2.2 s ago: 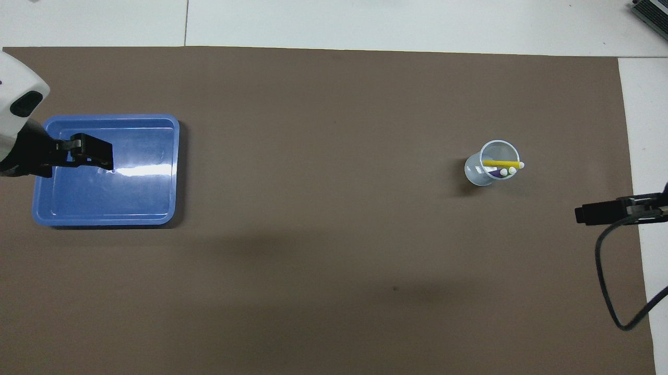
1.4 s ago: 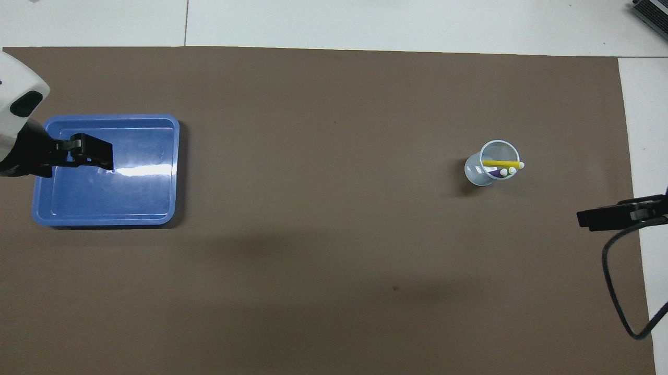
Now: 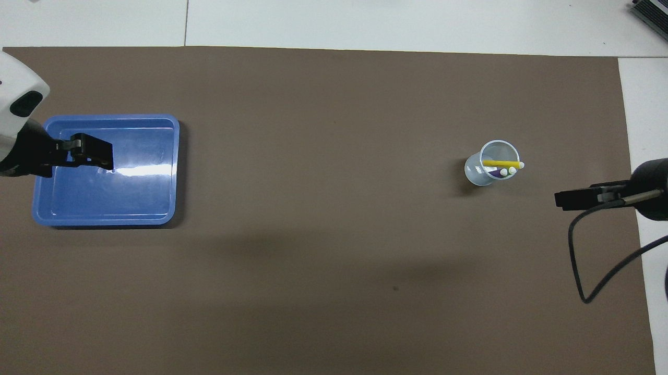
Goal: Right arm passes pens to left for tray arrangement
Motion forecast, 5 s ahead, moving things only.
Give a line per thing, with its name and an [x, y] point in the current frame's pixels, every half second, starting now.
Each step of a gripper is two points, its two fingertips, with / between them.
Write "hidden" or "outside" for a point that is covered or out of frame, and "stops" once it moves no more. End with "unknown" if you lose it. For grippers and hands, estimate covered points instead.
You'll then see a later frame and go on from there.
robot's left gripper: [107, 162]/[49, 170] [107, 162]/[48, 170] [103, 162]/[45, 170] [89, 161]/[31, 171] [83, 167]/[25, 177] [84, 174]/[27, 182] [96, 174]/[44, 180] [136, 171]/[91, 181] [191, 172]/[158, 192] [223, 169]/[199, 198] [237, 173]/[217, 207]
robot's right gripper: [611, 192]/[559, 199] [587, 183]/[539, 177] [562, 174]/[523, 156] [547, 173]/[513, 149] [549, 168]/[508, 155] [546, 157]/[508, 173] [526, 153]/[506, 187] [508, 156]/[502, 184] [499, 162]/[498, 183] [498, 165]/[498, 185] [499, 169]/[499, 177]

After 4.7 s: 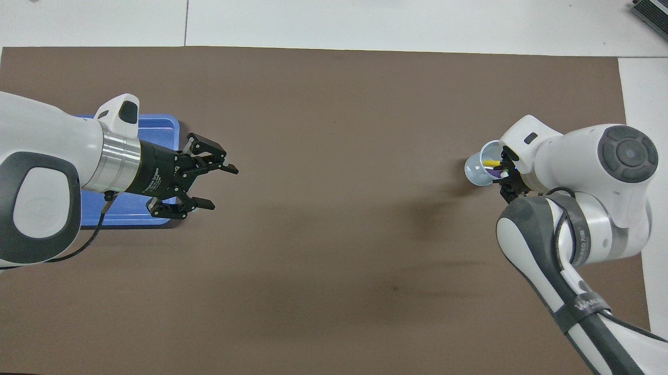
purple pen: [494, 173] [493, 172] [493, 170] [494, 169] [495, 170] [496, 171] [496, 171] [496, 171] [497, 172] [500, 170] [511, 162]
robot's left gripper: [233, 169]/[212, 202] [237, 174]/[217, 209] [236, 183]/[214, 219] [230, 187]/[206, 226] [230, 188]/[206, 227] [241, 183]/[218, 223] [243, 183]/[220, 223] [241, 182]/[219, 222] stops
robot's right gripper: [497, 168]/[497, 180] [499, 169]/[499, 177] [499, 167]/[499, 175] [502, 166]/[502, 175] [506, 164]/[505, 176] [507, 164]/[506, 178] [506, 166]/[505, 180] [509, 168]/[508, 182] [509, 169]/[508, 177] [509, 169]/[508, 177] [529, 156]/[528, 164]

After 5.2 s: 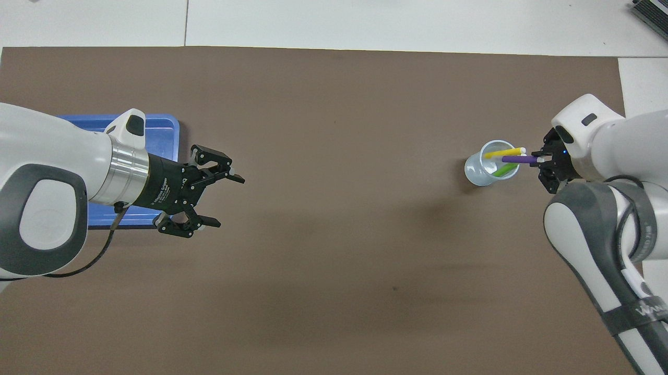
purple pen: [518, 159] [515, 163] [479, 167] [430, 173] [376, 177] [340, 190] [334, 191] [326, 191] [319, 194] stops
robot's left gripper: [239, 179]/[217, 219] [242, 182]/[220, 222] [243, 181]/[220, 221] [258, 180]/[241, 225] [290, 177]/[280, 225] [315, 165]/[311, 214] [326, 161]/[323, 210] [325, 167]/[320, 210] [327, 172]/[322, 207] [326, 178]/[322, 205] [318, 177]/[314, 203]
robot's right gripper: [536, 155]/[535, 163] [542, 160]/[540, 168] [493, 168]/[486, 175] [445, 178]/[436, 179] [392, 184]/[384, 182] [354, 200]/[344, 196] [344, 198]/[335, 192] [338, 201]/[329, 195] [332, 203]/[323, 198] stops

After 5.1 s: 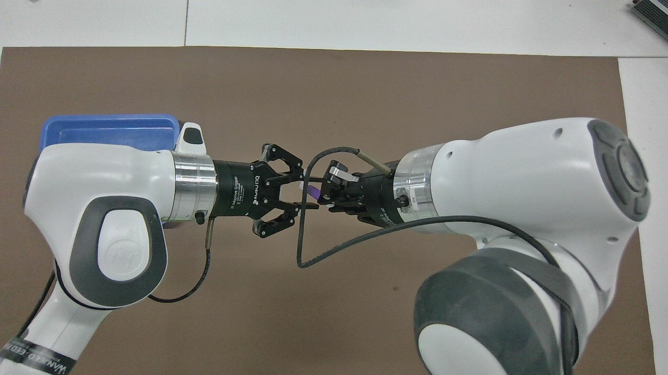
purple pen: [317, 195] [316, 195] [311, 196] [292, 202] [251, 210] [198, 202] [151, 182] [123, 174] [98, 166] [81, 161] [73, 162]
robot's left gripper: [318, 178]/[315, 202] [320, 187]/[318, 196] [319, 186]/[317, 195] [300, 191]/[297, 199] [263, 200]/[258, 206] [199, 194]/[192, 197] [154, 176]/[148, 177] [130, 168]/[123, 168] [98, 162]/[91, 162] [87, 157]/[80, 157] [79, 157]/[72, 157]
robot's right gripper: [329, 204]/[321, 198] [330, 204]/[321, 198] [334, 205]/[319, 195] [363, 210]/[320, 180] [421, 197]/[375, 179] [496, 160]/[449, 161] [538, 139]/[498, 146] [550, 143]/[516, 155] [539, 156]/[509, 167] [543, 160]/[518, 170] [540, 163]/[520, 171]

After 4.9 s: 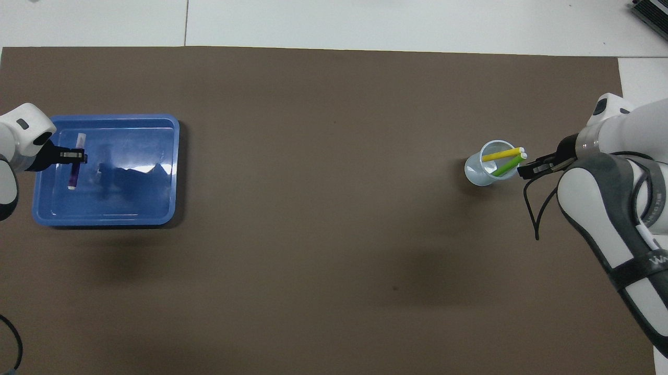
green pen: [504, 169] [504, 169] [504, 169] [504, 169] [504, 169] [504, 169] [505, 169] [513, 167] [523, 168] [517, 176] hidden
robot's left gripper: [81, 157]/[74, 157] [70, 159]/[63, 159] [71, 160]/[64, 159] [71, 160]/[64, 159] [74, 161]/[67, 160] [74, 161]/[67, 160] [75, 162]/[68, 162] [75, 162]/[68, 162] [81, 162]/[60, 161] [87, 161]/[50, 160] [88, 159]/[51, 157]
robot's right gripper: [542, 163]/[521, 171] [532, 163]/[514, 169] [530, 163]/[514, 167] [527, 158]/[512, 162] [525, 157]/[513, 160] [522, 155]/[514, 157] [521, 155]/[514, 157] [530, 155]/[523, 156] [544, 158]/[536, 161] [524, 168]/[514, 173] [439, 183]/[429, 187]

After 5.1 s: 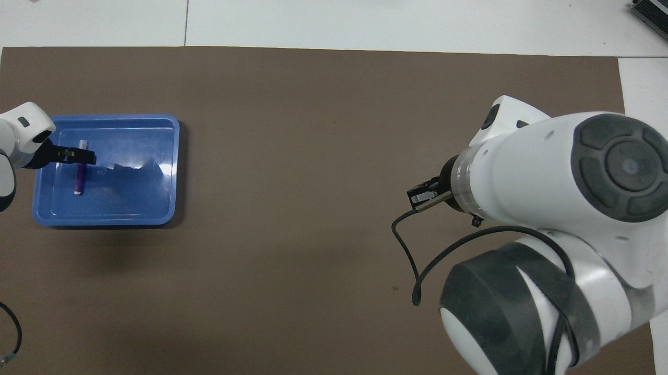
green pen: hidden hidden [327, 168] [291, 168] [264, 172] [255, 176] [251, 178] [250, 178] hidden hidden hidden
robot's left gripper: [91, 159]/[54, 157] [120, 163]/[85, 169] [159, 172]/[129, 195] [190, 174]/[167, 211] [216, 156]/[199, 201] [228, 140]/[216, 187] [246, 150]/[235, 189] [250, 168]/[245, 187] [249, 171]/[246, 184] [248, 177]/[248, 177] [248, 163]/[241, 190]
robot's right gripper: [435, 184]/[425, 188] [375, 183]/[365, 182] [342, 171]/[333, 165] [306, 170]/[300, 162] [277, 177]/[271, 169] [269, 182]/[262, 174] [265, 184]/[259, 175] [265, 183]/[258, 175] [267, 186]/[257, 173] [269, 185]/[258, 171] [277, 182]/[265, 169]

